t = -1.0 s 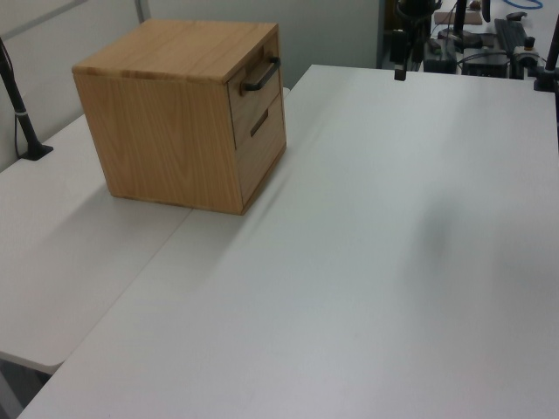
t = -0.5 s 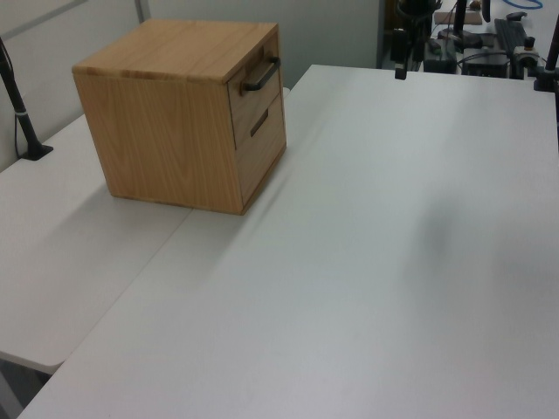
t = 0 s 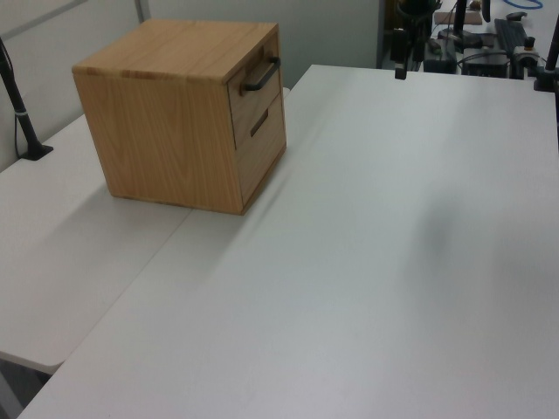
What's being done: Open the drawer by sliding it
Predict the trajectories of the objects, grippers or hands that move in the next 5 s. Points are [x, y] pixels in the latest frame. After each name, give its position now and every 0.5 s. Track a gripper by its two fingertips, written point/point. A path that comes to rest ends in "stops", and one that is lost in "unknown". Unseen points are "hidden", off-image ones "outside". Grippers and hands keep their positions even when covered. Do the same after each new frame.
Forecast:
wooden drawer with black handle: [197, 87] [197, 87] [197, 87] [197, 87] [197, 87] [197, 87] [207, 88] [237, 91] [279, 93] [306, 94] [311, 96]
gripper: [417, 62]/[401, 78] [395, 67]/[365, 75] [342, 88]/[306, 76] [302, 89]/[273, 66] [284, 80]/[266, 61] [275, 74]/[269, 68] [281, 74]/[276, 69] [318, 76]/[312, 72] [361, 78]/[355, 76] [390, 78]/[383, 76] [422, 69]/[397, 67]

